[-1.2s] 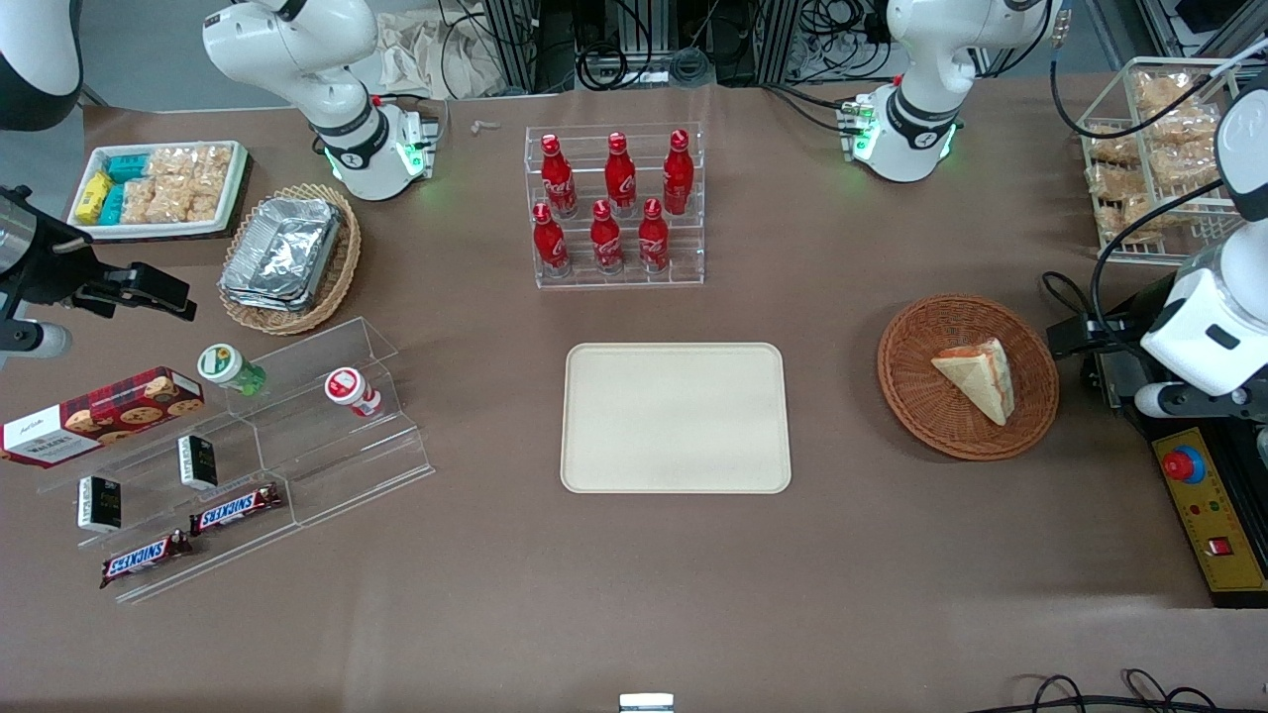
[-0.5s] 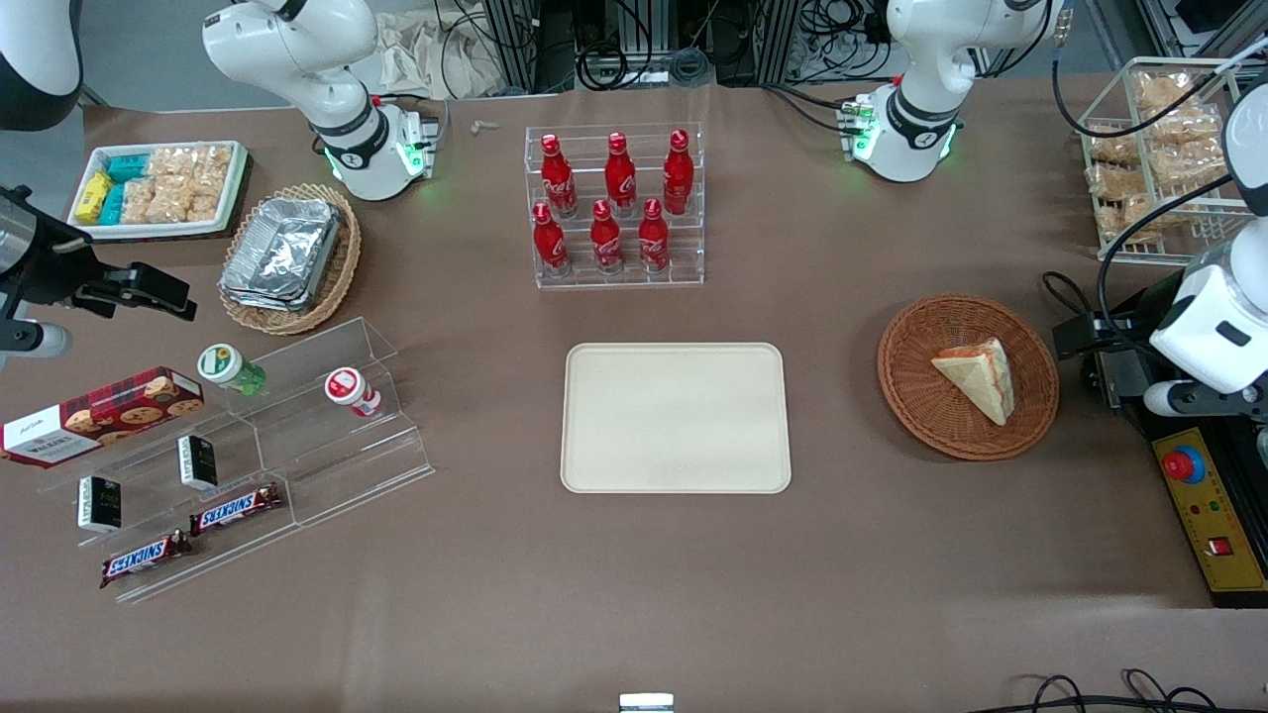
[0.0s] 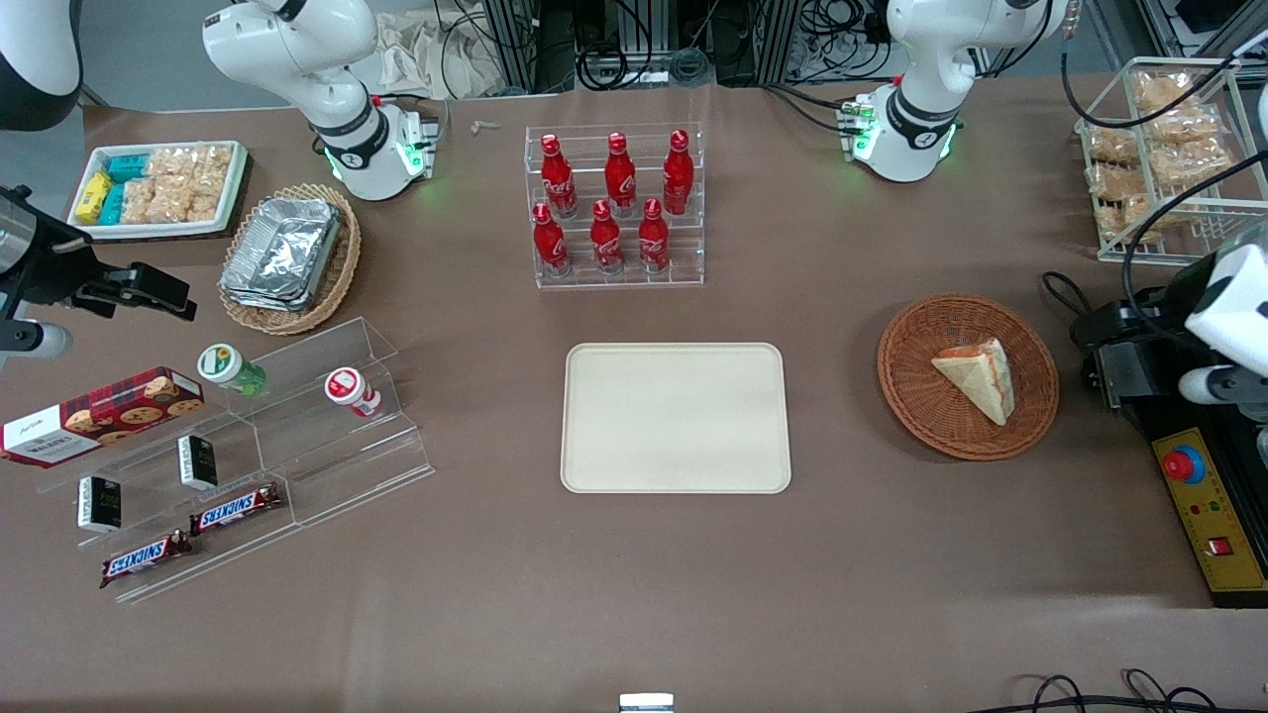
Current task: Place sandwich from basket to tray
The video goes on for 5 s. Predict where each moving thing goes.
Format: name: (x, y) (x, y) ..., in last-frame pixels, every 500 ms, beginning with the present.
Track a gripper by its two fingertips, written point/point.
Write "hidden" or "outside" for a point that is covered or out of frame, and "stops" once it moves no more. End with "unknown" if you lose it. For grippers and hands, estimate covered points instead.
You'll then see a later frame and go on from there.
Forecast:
triangular sandwich: (977, 378) (977, 378) (977, 378) (977, 378) (977, 378) (977, 378) (981, 378) (999, 378) (977, 375) (897, 376) (818, 380)
gripper: (1083, 347)/(1167, 341) (1076, 329)/(1157, 322) (1013, 345)/(1074, 325) (983, 352)/(1032, 324) (973, 368)/(1015, 336) (967, 379)/(1003, 343) (974, 377)/(988, 362) (1008, 370)/(1016, 360) (990, 357)/(1000, 351) (879, 351)/(890, 349) (822, 366)/(833, 364)

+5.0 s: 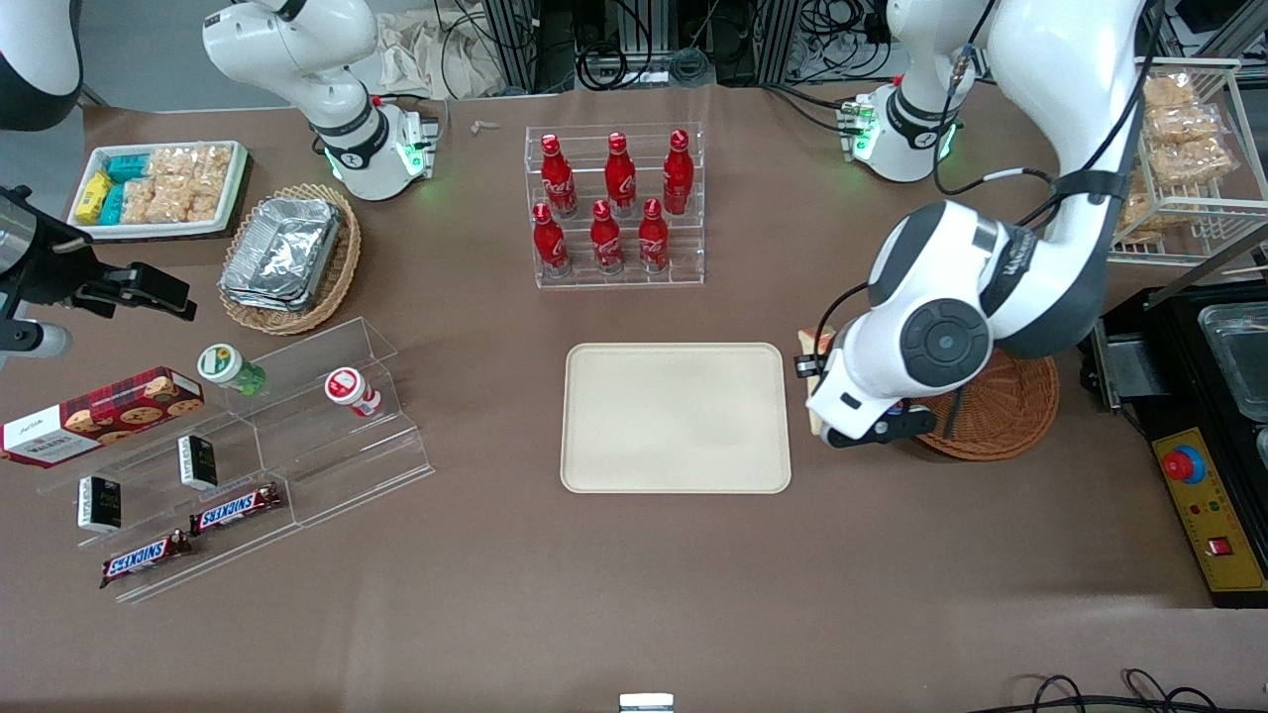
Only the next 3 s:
triangular sandwich: (818, 380) hidden hidden hidden (755, 428) stops
gripper: (825, 365)/(836, 363) (768, 385)/(778, 384) (752, 402)/(761, 401) (752, 407)/(770, 405) (772, 412)/(831, 403) (920, 373)/(997, 359) (1072, 320)/(1165, 321)

